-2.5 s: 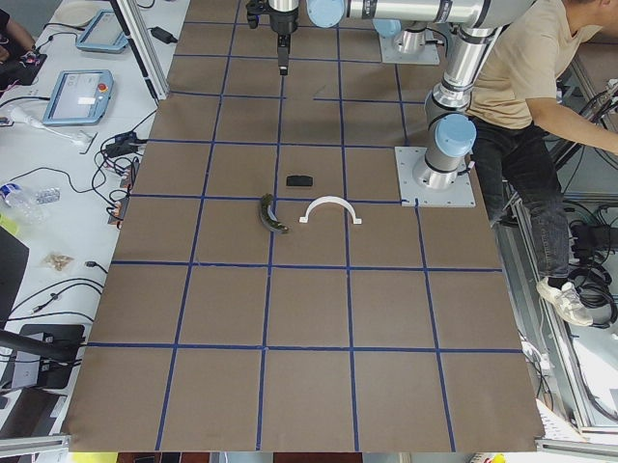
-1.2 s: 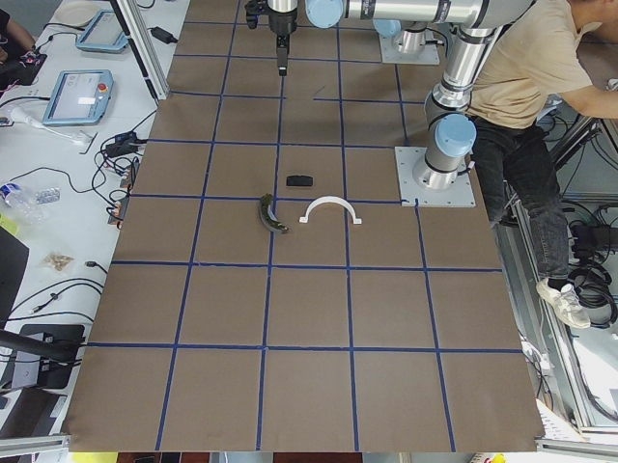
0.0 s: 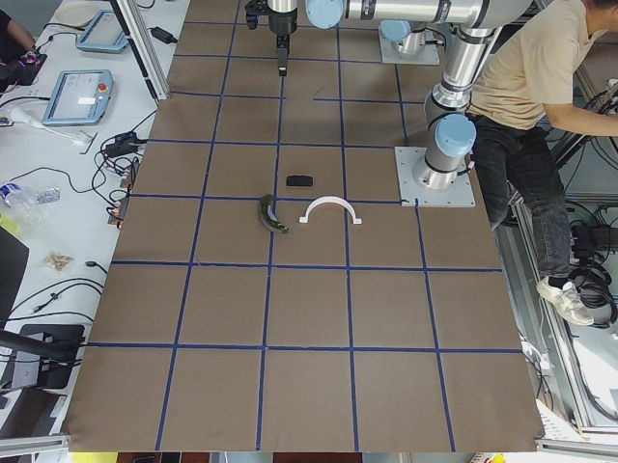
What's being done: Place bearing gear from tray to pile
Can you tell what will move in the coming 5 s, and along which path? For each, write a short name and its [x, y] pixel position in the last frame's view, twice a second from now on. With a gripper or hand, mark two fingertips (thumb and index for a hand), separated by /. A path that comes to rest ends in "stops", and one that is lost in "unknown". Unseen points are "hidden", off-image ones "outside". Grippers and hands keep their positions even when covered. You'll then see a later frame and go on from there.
small black bearing gear: hidden hidden hidden [298, 80] [300, 92] [301, 99] [301, 99] [301, 99] hidden hidden hidden
robot's left gripper: [283, 77]/[284, 58] [283, 77]/[284, 58] [284, 77]/[284, 58] [283, 76]/[284, 57] [284, 78]/[284, 60] [284, 79]/[285, 60] [289, 79]/[291, 60] [294, 88]/[294, 71] [301, 100]/[301, 84] [304, 107]/[304, 91] [306, 108]/[306, 92]
robot's right gripper: outside [283, 13]/[283, 10] [288, 49]/[290, 45] [300, 86]/[301, 82] [303, 98]/[304, 94] [296, 91]/[299, 81] [289, 39]/[291, 26] outside outside outside outside

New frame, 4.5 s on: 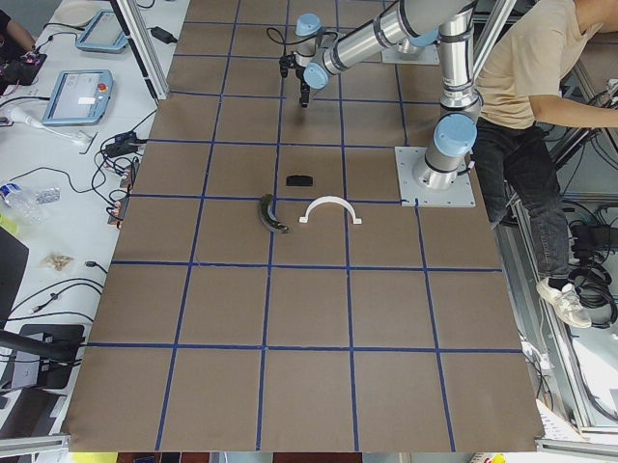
small black bearing gear: hidden hidden hidden hidden [301, 100] [301, 109] [300, 119] [300, 142] [303, 171] [305, 181] [308, 187]
robot's left gripper: [304, 107]/[304, 91] [306, 108]/[306, 92] [303, 107]/[303, 93] [302, 107]/[302, 94] [301, 103]/[302, 99] [299, 99]/[299, 95] [299, 108]/[300, 104] [301, 143]/[302, 139] [303, 180]/[305, 175] [307, 188]/[308, 183] [309, 193]/[310, 187]

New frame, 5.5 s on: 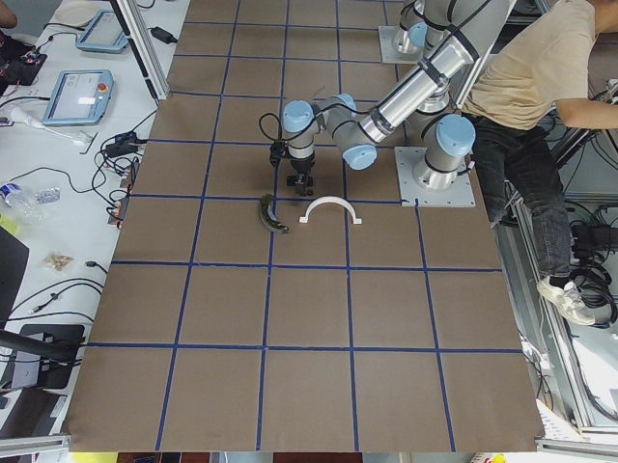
hand on the left: outside [603, 121]/[610, 132] [606, 123]/[612, 135] [610, 127]/[615, 138] [615, 130]/[616, 140] outside outside outside outside outside outside
robot's left gripper: [304, 195]/[308, 175] [297, 178]/[301, 158] [293, 148]/[295, 128] [290, 118]/[290, 99] [295, 83]/[295, 65] [295, 75]/[296, 57] stops

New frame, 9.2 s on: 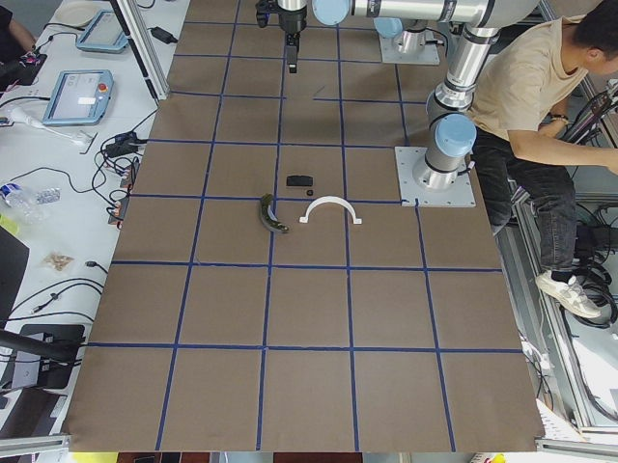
green-handled metal rod tool: hidden hidden hidden [601, 144] [599, 138] [596, 129] [593, 121] [589, 112] [556, 137] [517, 169] [503, 181]
hand on the left: outside outside outside [587, 137]/[591, 150] [582, 131]/[587, 144] [575, 121]/[582, 134] [569, 110]/[577, 124] [562, 99]/[571, 113] [543, 110]/[545, 127] [521, 125]/[515, 144] [513, 133]/[504, 154]
hand on the right: [534, 134]/[537, 142] outside outside outside outside outside outside outside outside [519, 130]/[520, 137] [516, 135]/[518, 143]
robot's left gripper: [293, 74]/[295, 55] [293, 74]/[295, 55] [293, 74]/[295, 55] [293, 74]/[295, 55] [294, 74]/[295, 55] [294, 74]/[296, 55] [295, 75]/[296, 56] [293, 76]/[293, 58] [298, 71]/[298, 55] [298, 90]/[299, 75] [304, 100]/[305, 86]
robot's right gripper: outside outside [282, 20]/[282, 17] [290, 66]/[291, 62] [300, 92]/[300, 89] [298, 94]/[299, 86] [284, 67]/[285, 52] [279, 20]/[280, 6] outside outside outside

